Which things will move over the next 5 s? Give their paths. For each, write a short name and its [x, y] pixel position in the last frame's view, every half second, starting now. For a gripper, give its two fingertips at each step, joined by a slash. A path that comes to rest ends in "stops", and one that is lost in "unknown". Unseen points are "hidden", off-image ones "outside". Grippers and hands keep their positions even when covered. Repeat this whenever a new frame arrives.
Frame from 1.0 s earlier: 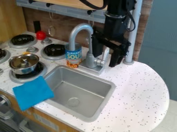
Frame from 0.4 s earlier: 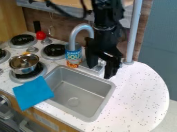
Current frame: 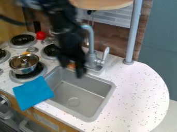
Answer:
blue cloth: [33, 93] [33, 93] [33, 93] [33, 93] [33, 93] [33, 93] [34, 94] [38, 97] [58, 92] [80, 93] [102, 102]
black robot gripper: [64, 67]/[79, 78] [28, 68]/[42, 76] [16, 76]/[30, 82] [16, 83]/[30, 88] [16, 90]/[31, 96] [20, 92]/[32, 96] [25, 96]/[31, 98] [31, 99]/[34, 101] [51, 91]/[55, 94] [74, 92]/[77, 94] [95, 98]/[99, 101]

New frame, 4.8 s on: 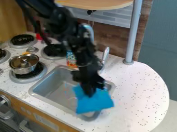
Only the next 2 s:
blue cloth: [93, 98] [115, 108] [125, 116] [118, 121] [111, 125]
black robot gripper: [87, 95]/[90, 97] [108, 104]/[113, 106] [116, 111]/[123, 113] [104, 112]/[117, 115] [92, 114]/[110, 117]

